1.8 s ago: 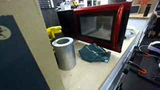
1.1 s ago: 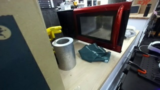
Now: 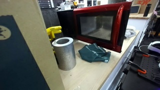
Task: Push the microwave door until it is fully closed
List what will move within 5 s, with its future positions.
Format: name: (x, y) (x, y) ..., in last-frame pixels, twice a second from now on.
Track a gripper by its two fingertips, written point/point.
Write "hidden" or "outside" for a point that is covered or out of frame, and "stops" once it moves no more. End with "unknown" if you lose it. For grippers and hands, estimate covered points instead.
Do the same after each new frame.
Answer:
red microwave door: (101, 27) (101, 27) (101, 27) (101, 27) (101, 27) (101, 27) (101, 27) (102, 26) (102, 24) (100, 23) (96, 22)
black robot gripper: outside outside outside outside outside outside (96, 12)/(98, 13) (104, 9)/(106, 9) (112, 9)/(114, 9) (112, 8)/(113, 8) (106, 6)/(107, 6)

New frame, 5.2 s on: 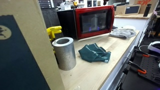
red microwave door: (94, 22) (92, 22) (90, 22) (89, 22) (89, 22) stops
black robot gripper: (104, 5)/(105, 5) (97, 8)/(99, 8) (96, 9)/(97, 9) (95, 9)/(96, 9) (94, 9)/(96, 9) (93, 9)/(95, 9) (90, 6)/(91, 6) outside outside outside outside

